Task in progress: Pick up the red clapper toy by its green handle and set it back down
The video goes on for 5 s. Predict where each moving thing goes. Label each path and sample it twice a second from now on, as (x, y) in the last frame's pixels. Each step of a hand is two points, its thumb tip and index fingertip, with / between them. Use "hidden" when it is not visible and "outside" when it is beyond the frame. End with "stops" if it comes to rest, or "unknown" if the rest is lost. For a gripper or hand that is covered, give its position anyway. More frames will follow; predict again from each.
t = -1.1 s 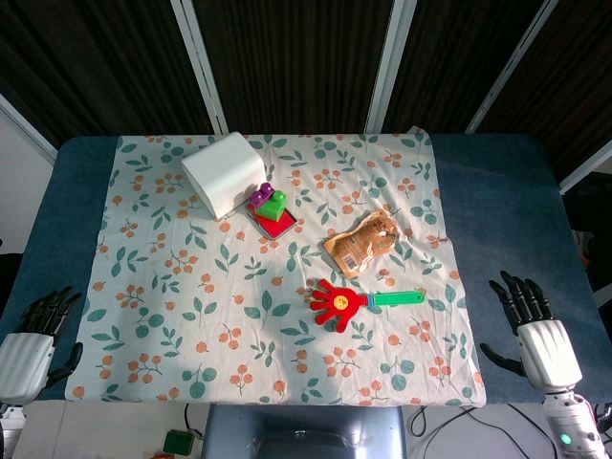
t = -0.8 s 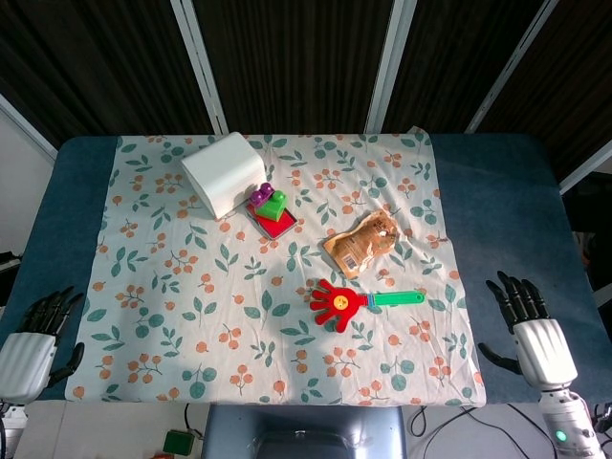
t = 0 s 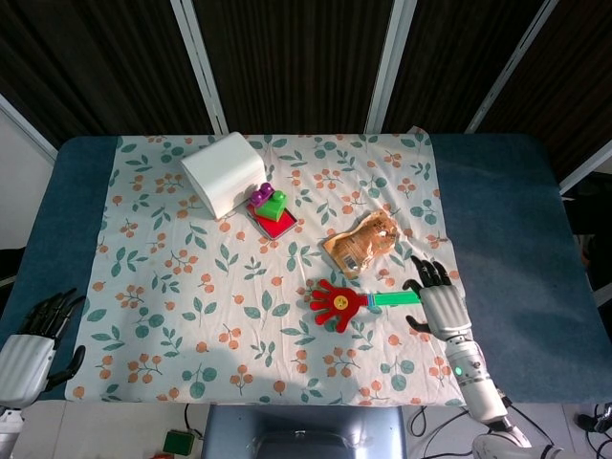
red clapper toy with green handle: (360, 302) (360, 302) (360, 302) (360, 302) (357, 298) (353, 293) (349, 285) (356, 276) (361, 283) (362, 285) (400, 256)
right robot hand: (407, 317)/(404, 288) (388, 305)/(385, 287) (381, 305)/(379, 290) (379, 305)/(378, 291) (376, 301)/(375, 288) (372, 297)/(372, 286) (366, 295)/(368, 283) (373, 292)/(375, 278) (378, 296)/(380, 281) (378, 296)/(379, 284) (408, 279)/(414, 264)

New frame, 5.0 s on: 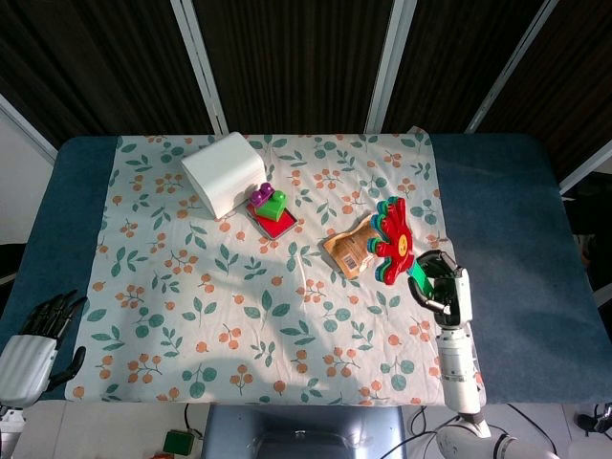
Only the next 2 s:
red clapper toy with green handle: (403, 254) (349, 278) (335, 292) (335, 302) (339, 291)
right robot hand: (410, 278)/(416, 263) (366, 293)/(369, 280) (354, 302)/(354, 289) (357, 309)/(351, 287) (382, 317)/(376, 264)

